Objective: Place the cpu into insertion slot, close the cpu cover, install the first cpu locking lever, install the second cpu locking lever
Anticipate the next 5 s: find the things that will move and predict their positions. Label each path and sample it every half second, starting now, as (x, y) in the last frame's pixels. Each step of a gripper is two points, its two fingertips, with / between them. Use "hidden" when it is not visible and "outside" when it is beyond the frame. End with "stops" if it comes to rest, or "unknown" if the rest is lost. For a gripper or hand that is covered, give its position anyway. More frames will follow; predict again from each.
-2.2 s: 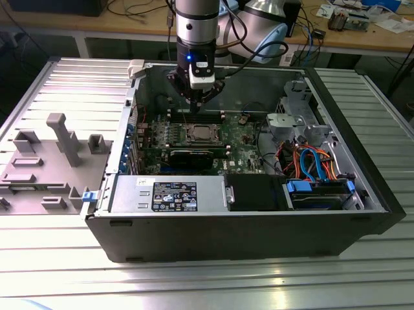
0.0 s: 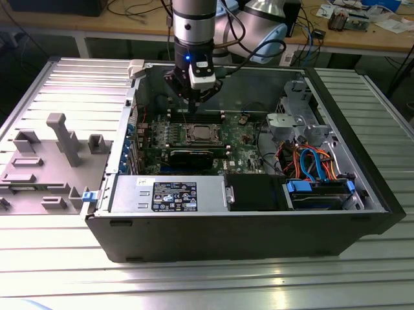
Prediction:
gripper: (193, 112)/(193, 112) (191, 112)/(191, 112) (191, 112)/(191, 112) (191, 112)/(190, 112) (189, 112)/(189, 112) (189, 112)/(189, 112) (189, 113)/(189, 113) (187, 113)/(187, 113) (182, 113)/(182, 113) (182, 113)/(182, 113) (179, 113)/(179, 113)

